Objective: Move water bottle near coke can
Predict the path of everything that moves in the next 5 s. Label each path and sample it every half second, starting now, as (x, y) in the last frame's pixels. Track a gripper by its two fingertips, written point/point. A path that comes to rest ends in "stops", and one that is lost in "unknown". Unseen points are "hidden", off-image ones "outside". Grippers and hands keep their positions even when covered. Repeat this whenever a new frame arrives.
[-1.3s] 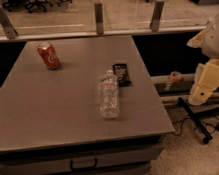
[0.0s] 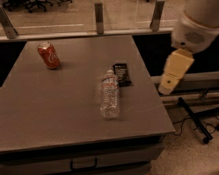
robot gripper with yellow fingers: (163, 92)/(174, 47) (146, 87)/(165, 47) (138, 87)/(163, 49) (131, 91)/(161, 54) (115, 92)/(157, 63) (101, 88)/(154, 71) (97, 83)/(152, 75) (95, 81)/(150, 78) (91, 82)/(145, 84) (85, 87)/(139, 89) (87, 91)/(129, 92)

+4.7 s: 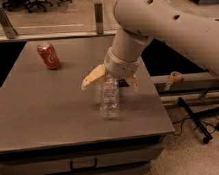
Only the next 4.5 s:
clear plastic water bottle: (110, 96) (108, 95) (106, 94) (94, 85) (77, 75) (70, 71) (68, 70) (69, 72) (69, 74) (66, 75)
robot gripper with yellow fingers: (83, 89)/(137, 91) (89, 92)/(126, 93) (94, 95)/(115, 95) (83, 88)/(103, 87) (66, 78)/(85, 78) (60, 73)/(79, 73) (53, 70)/(80, 71) (45, 67)/(85, 70) (38, 65)/(90, 70) (46, 56)/(97, 64)

